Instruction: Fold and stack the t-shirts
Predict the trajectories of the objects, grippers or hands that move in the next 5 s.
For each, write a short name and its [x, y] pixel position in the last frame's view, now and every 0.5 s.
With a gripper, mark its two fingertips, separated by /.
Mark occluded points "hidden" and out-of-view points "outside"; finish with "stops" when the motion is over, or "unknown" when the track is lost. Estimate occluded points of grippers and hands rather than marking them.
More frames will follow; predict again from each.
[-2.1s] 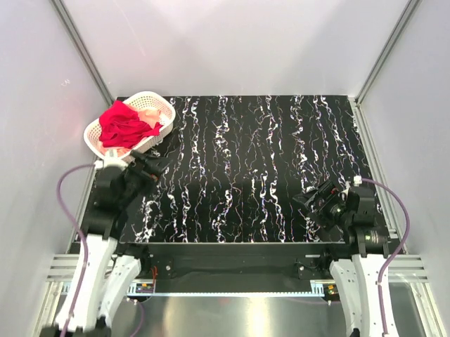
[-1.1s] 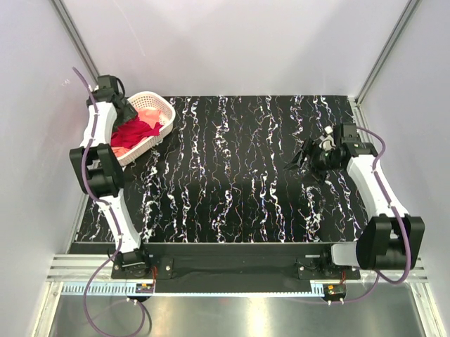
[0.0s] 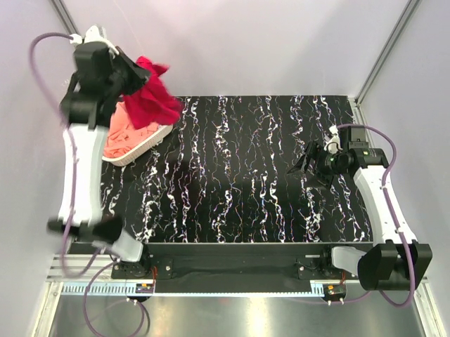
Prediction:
red t-shirt: [149, 95] [216, 186] [243, 223] [243, 223] [239, 210] [220, 159] [201, 182] [228, 185] [233, 184] stops
robot's left gripper: [146, 73]/[146, 73] [161, 177]/[181, 166] [191, 197]/[211, 193] [212, 199]/[231, 199] [217, 185]/[217, 185] [141, 122]/[141, 122] [132, 99]/[132, 99] [195, 115]/[214, 115] [166, 175]/[187, 175] [153, 206]/[166, 201] [152, 208]/[165, 199]
robot's right gripper: [288, 173]/[304, 184] [274, 177]/[288, 188] [264, 199]/[278, 205] [256, 214]/[264, 217] [267, 191]/[267, 191] [293, 177]/[293, 177] [289, 169]/[289, 169] [296, 175]/[299, 177] [286, 183]/[300, 189] [275, 207]/[281, 210] [270, 190]/[273, 192]

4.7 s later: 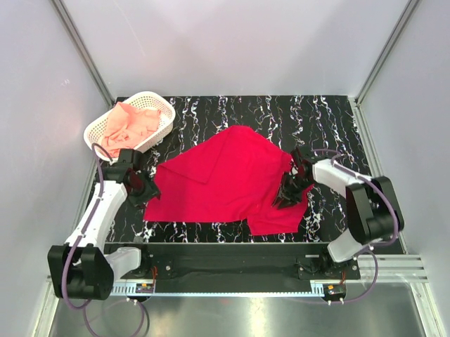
red t-shirt: [232, 184] [234, 184] [233, 184] [232, 176] [231, 170] stops
robot's left gripper: [146, 206]/[158, 198] [154, 208]/[168, 197] [158, 208]/[171, 197] [165, 205]/[179, 195] [166, 199]/[181, 190] [168, 200]/[183, 191] [168, 202]/[182, 193] [166, 203]/[181, 193] [158, 219]/[170, 207] [155, 225]/[164, 215] [159, 227]/[163, 222]
robot's right gripper: [273, 205]/[277, 208] [264, 164]/[268, 165] [273, 195]/[285, 202] [268, 179]/[276, 184] [284, 176]/[299, 183] [301, 194]/[313, 204] [300, 196]/[308, 204] [303, 202]/[303, 202] stops

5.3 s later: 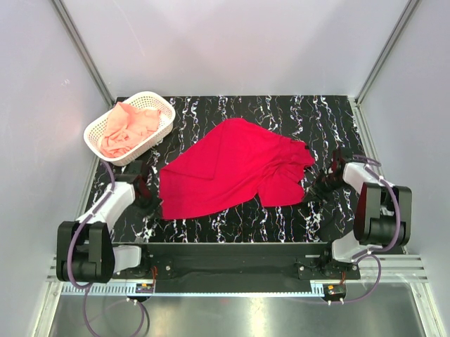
red t-shirt: [233, 168] [245, 138] [257, 124] [268, 141] [275, 176] [248, 169] [251, 142] [262, 112] [251, 136] [253, 198] [251, 205]
robot's left gripper: [160, 215]/[160, 215] [134, 125]/[134, 125] [114, 88]/[114, 88] [108, 98]/[108, 98] [90, 122]/[90, 122] [142, 95]/[142, 95] [174, 102]/[174, 102] [144, 68]/[144, 68] [73, 93]/[73, 93] [128, 103]/[128, 103] [178, 151]/[178, 151]
robot's right gripper: [303, 199]/[303, 199] [339, 101]/[339, 101] [398, 46]/[398, 46] [426, 51]/[426, 51] outside [364, 74]/[364, 74] [338, 96]/[338, 96] [384, 54]/[384, 54] outside [377, 102]/[377, 102] [332, 137]/[332, 137]

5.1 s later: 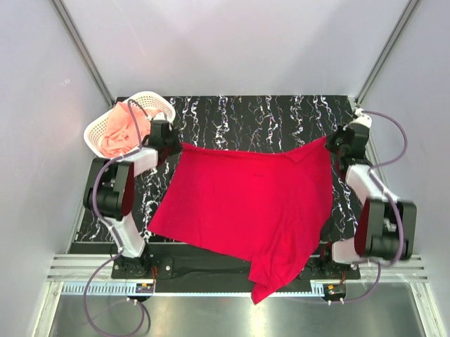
red t-shirt: [250, 206] [249, 196] [248, 185] [247, 179] [247, 181] [246, 183] stops
robot's left gripper: [180, 146]/[180, 146] [175, 119]/[175, 119] [175, 119]/[175, 119] [174, 119]/[174, 119] [173, 126]/[173, 126] [171, 136]/[171, 136] [170, 139]/[170, 139] [170, 142]/[170, 142] [169, 149]/[169, 149] [166, 152]/[170, 151] [180, 146]/[189, 144]
robot's right gripper: [329, 137]/[329, 137] [320, 113]/[320, 113] [316, 115]/[316, 115] [317, 124]/[317, 124] [315, 151]/[315, 151] [315, 159]/[315, 159] [314, 162]/[314, 162] [312, 174]/[312, 174] [312, 176]/[312, 176] [312, 181]/[312, 181] [309, 187]/[309, 187]

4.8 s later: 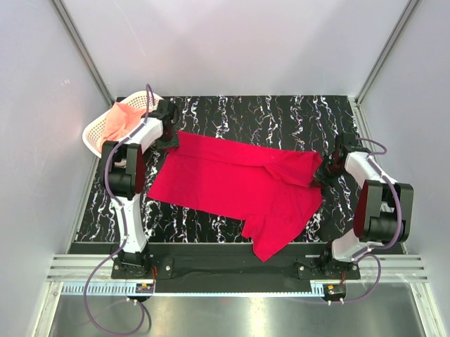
robot's left gripper: [166, 151]/[174, 150] [185, 141]/[194, 139] [184, 139]/[192, 137] [185, 139]/[192, 137] [184, 140]/[191, 137] [184, 140]/[191, 137] [183, 140]/[193, 137] [193, 145]/[205, 142] [236, 171]/[243, 169] [231, 174]/[238, 173] [230, 174]/[237, 172]
robot's right gripper: [310, 186]/[310, 186] [307, 190]/[307, 190] [320, 141]/[327, 150] [314, 149]/[319, 156] [316, 156]/[316, 156] [319, 156]/[319, 156] [324, 153]/[327, 155] [319, 147]/[329, 154] [276, 183]/[281, 185] [270, 173]/[275, 174] [273, 168]/[279, 169]

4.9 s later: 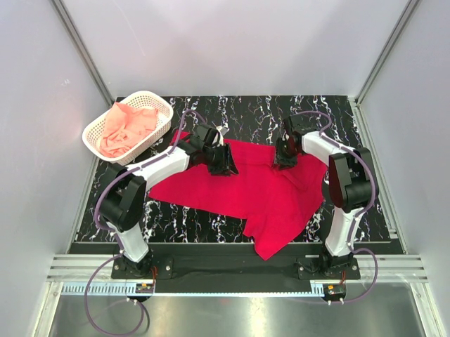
robot's left gripper: [230, 174]/[237, 173] [229, 174]/[236, 172] [229, 173]/[236, 172] [224, 153]/[231, 150] [199, 139]/[206, 135] [193, 142]/[199, 138] [192, 140]/[198, 136] [192, 141]/[201, 135] [196, 145]/[206, 139] [218, 166]/[229, 163] [216, 165]/[227, 162]
robot's right gripper: [273, 168]/[279, 169] [274, 169]/[274, 169] [264, 174]/[266, 175] [305, 145]/[312, 153] [318, 151]/[324, 159] [319, 155]/[320, 156] [323, 160]/[323, 160] [324, 156]/[326, 159] [312, 158]/[319, 163] [296, 189]/[302, 195] [296, 186]/[299, 190]

